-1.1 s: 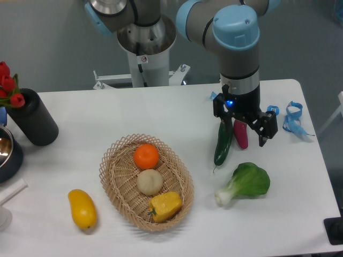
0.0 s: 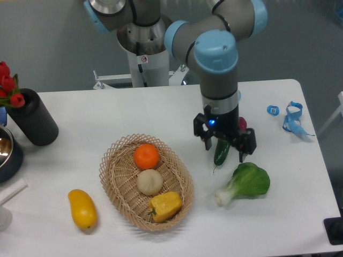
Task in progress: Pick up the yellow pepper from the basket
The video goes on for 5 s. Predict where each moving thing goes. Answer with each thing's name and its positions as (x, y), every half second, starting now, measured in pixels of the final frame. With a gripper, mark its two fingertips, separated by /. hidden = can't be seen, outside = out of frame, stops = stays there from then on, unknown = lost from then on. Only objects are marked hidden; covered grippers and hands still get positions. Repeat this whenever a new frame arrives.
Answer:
gripper: (246, 156)/(214, 145) (216, 181)/(184, 171) (188, 194)/(163, 176) (176, 198)/(153, 178) (174, 205)/(152, 185) (171, 207)/(150, 187) (172, 211)/(151, 191) (169, 212)/(148, 192) (171, 213)/(150, 193) (170, 214)/(153, 198) (167, 211)/(156, 202)

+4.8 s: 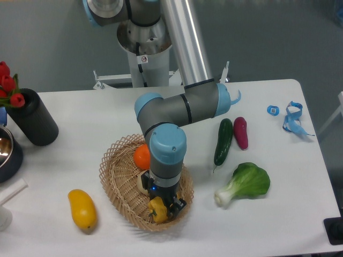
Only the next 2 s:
yellow bell pepper: (164, 207) (161, 207) (170, 199) (179, 191) (184, 186)
gripper: (167, 212)/(157, 202) (165, 211)/(154, 202) (165, 206)/(154, 197) (178, 194)/(166, 186) (197, 185)/(183, 177)

